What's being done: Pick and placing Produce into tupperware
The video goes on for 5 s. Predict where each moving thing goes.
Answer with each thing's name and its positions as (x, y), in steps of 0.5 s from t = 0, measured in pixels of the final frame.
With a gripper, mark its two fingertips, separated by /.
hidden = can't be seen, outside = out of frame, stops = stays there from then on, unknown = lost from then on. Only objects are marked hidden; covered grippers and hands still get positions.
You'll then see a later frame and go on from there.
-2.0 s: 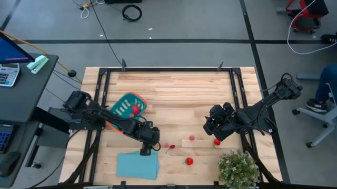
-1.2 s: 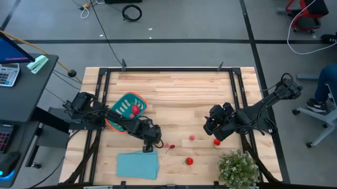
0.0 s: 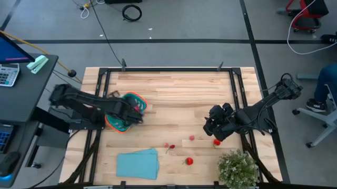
red strawberry: (217, 142) (217, 142) (217, 142) hidden hidden hidden hidden (209, 132) (182, 119) (153, 110) (135, 109)
robot's left gripper: (123, 106)/(123, 106) (126, 111)/(127, 112) (131, 109)/(134, 114) (142, 102)/(144, 108) (144, 103)/(145, 109) (147, 104)/(148, 110) (147, 104)/(148, 110) (147, 104)/(149, 110) (150, 94)/(151, 99) (142, 75)/(143, 79) (138, 71)/(139, 75)
robot's right gripper: (205, 117)/(209, 113) (205, 117)/(209, 113) (199, 128)/(202, 123) (208, 147)/(210, 141) (211, 150)/(211, 144) (215, 150)/(216, 144) (213, 146)/(214, 142) (208, 136)/(208, 136) (187, 115)/(187, 115) (158, 106)/(158, 106) (133, 108)/(133, 108)

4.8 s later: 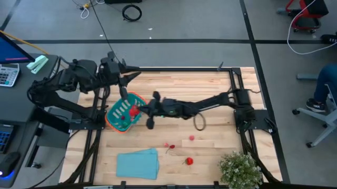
pink raspberry: (166, 145) (166, 145) (166, 145) (166, 145) (166, 145) hidden hidden hidden hidden hidden (125, 119)
robot's left gripper: (139, 68)/(140, 72) (137, 74)/(138, 77) (137, 75)/(138, 77) (148, 101)/(149, 103) (159, 131)/(158, 138) (166, 141)/(164, 149) (166, 143)/(166, 147) (149, 121)/(150, 122) (125, 107)/(127, 109) (126, 110)/(129, 115) (139, 104)/(142, 112)
robot's right gripper: (137, 107)/(137, 107) (132, 108)/(132, 108) (145, 102)/(146, 97) (184, 119)/(185, 114) (194, 133)/(194, 128) (193, 132)/(194, 128) (193, 132)/(194, 128) (193, 132)/(194, 128) (192, 131)/(193, 127) (191, 129)/(192, 124) (191, 139)/(192, 132)

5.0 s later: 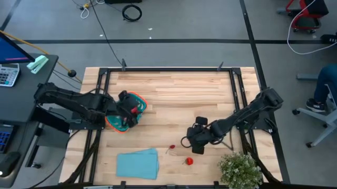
pink raspberry: hidden hidden hidden (156, 114) (136, 112) (131, 111) (132, 112) hidden hidden (131, 111) (131, 111)
robot's left gripper: (139, 104)/(142, 112) (144, 104)/(146, 111) (144, 104)/(146, 111) (143, 98)/(145, 103) (137, 76)/(140, 80) (132, 68)/(135, 72) (132, 74)/(134, 78) (152, 107)/(153, 114) (169, 133)/(170, 140) (170, 144)/(171, 151) (170, 143)/(171, 150)
robot's right gripper: (191, 139)/(192, 132) (191, 143)/(192, 135) (188, 139)/(190, 134) (163, 121)/(164, 120) (135, 111)/(136, 110) (130, 109)/(131, 106) (153, 107)/(155, 101) (189, 100)/(193, 94) (201, 107)/(206, 102) (200, 110)/(204, 106) (198, 111)/(202, 107)

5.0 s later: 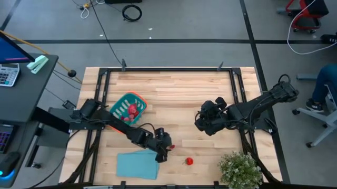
dark red cherry with stem: (172, 147) (172, 146) (163, 124) hidden hidden hidden hidden hidden hidden hidden hidden
robot's left gripper: (170, 143)/(171, 150) (170, 143)/(171, 148) (162, 126)/(162, 127) (128, 108)/(128, 109) (126, 109)/(129, 113) (143, 108)/(145, 114) (147, 109)/(148, 114) (149, 110)/(151, 116) stops
robot's right gripper: (198, 111)/(202, 107) (198, 111)/(202, 107) (198, 112)/(202, 107) (198, 112)/(202, 108) (197, 117)/(200, 113) (187, 151)/(187, 145) (184, 163)/(183, 157) (183, 167)/(182, 161) (182, 160)/(182, 159) (184, 158)/(184, 156) (195, 167)/(192, 161)

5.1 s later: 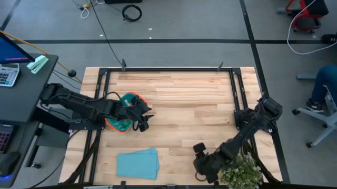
red strawberry: hidden hidden hidden hidden hidden hidden (130, 110) (129, 113) (128, 116) stops
robot's left gripper: (152, 110)/(154, 115) (152, 110)/(154, 115) (152, 110)/(154, 115) (152, 110)/(154, 115) (154, 104)/(156, 109) (143, 63)/(146, 68) (130, 46)/(134, 49) (131, 47)/(135, 51) (129, 48)/(133, 52) (97, 59)/(101, 62) (122, 86)/(123, 88)
robot's right gripper: (197, 169)/(194, 162) (197, 167)/(194, 160) (198, 163)/(196, 157) (194, 156)/(194, 155) (175, 125)/(175, 125) (151, 97)/(151, 97) (126, 104)/(126, 104) (127, 105)/(127, 104) (144, 106)/(144, 101) (200, 108)/(201, 102) (208, 125)/(208, 120)

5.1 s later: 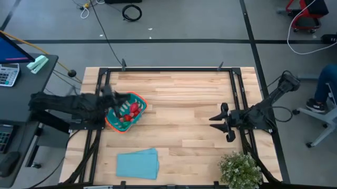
robot's left gripper: (130, 94)/(131, 96) (132, 98)/(132, 99) (126, 97)/(127, 97) (129, 101)/(129, 101) stops
robot's right gripper: (210, 126)/(209, 120) (213, 126)/(212, 120) (214, 126)/(213, 121) (214, 126)/(213, 121) (214, 133)/(213, 127) (208, 122)/(207, 117) (210, 117)/(209, 111) (211, 116)/(210, 111) (212, 118)/(211, 112) (209, 120)/(208, 114) (208, 120)/(207, 114)

